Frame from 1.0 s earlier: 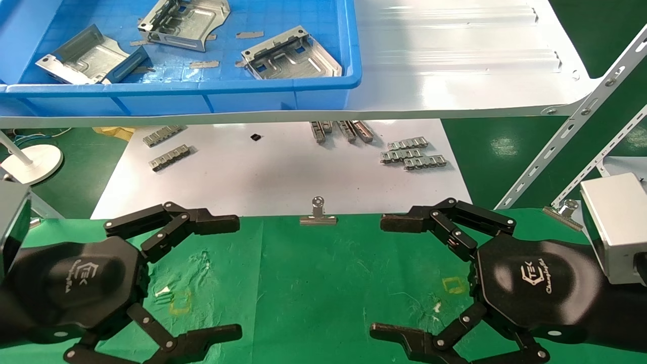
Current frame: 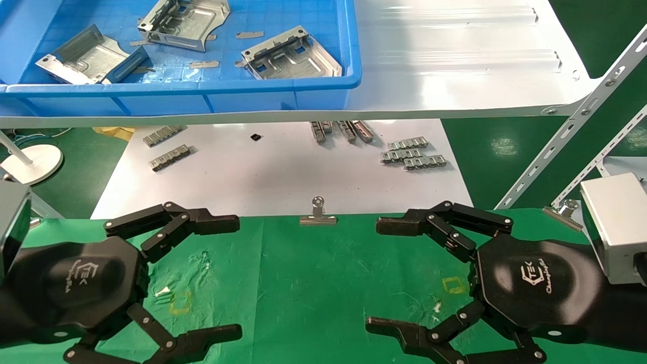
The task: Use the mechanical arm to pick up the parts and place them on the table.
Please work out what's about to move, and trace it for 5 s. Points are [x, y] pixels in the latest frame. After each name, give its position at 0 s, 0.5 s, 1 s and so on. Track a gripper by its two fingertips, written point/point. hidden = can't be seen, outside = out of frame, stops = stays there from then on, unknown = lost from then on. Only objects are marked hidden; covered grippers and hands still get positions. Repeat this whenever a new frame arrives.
stamped metal bracket: [185, 21] [185, 21] [185, 21] [185, 21] [185, 21] [187, 23] [192, 25] [194, 28] [191, 18] [197, 25] [206, 97]
robot's left gripper: [252, 322]/[248, 233] [252, 322]/[248, 233] [252, 322]/[248, 233] [247, 280]/[240, 196] [223, 41]/outside [197, 2]/outside [198, 20]/outside [188, 19]/[166, 6] outside outside [192, 98]/[190, 88]
robot's right gripper: [429, 307]/[426, 227] [420, 292]/[418, 237] [413, 272]/[413, 252] [412, 264]/[412, 260] [412, 264]/[412, 260] [412, 264]/[412, 260] [413, 272]/[413, 252] [419, 291]/[418, 237] [429, 307]/[426, 227] stops

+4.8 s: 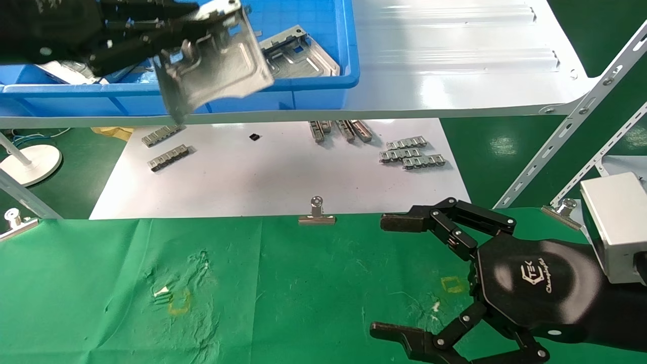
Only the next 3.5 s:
stamped metal bracket: [211, 62] [199, 149] [187, 237] [177, 307] stops
robot's left gripper: [205, 34]/[201, 24] [186, 208]/[186, 199] [188, 271]/[189, 263] [186, 265]/[187, 254] [186, 267]/[185, 240] [195, 273]/[191, 228] [217, 272]/[210, 217] [234, 276]/[226, 214]

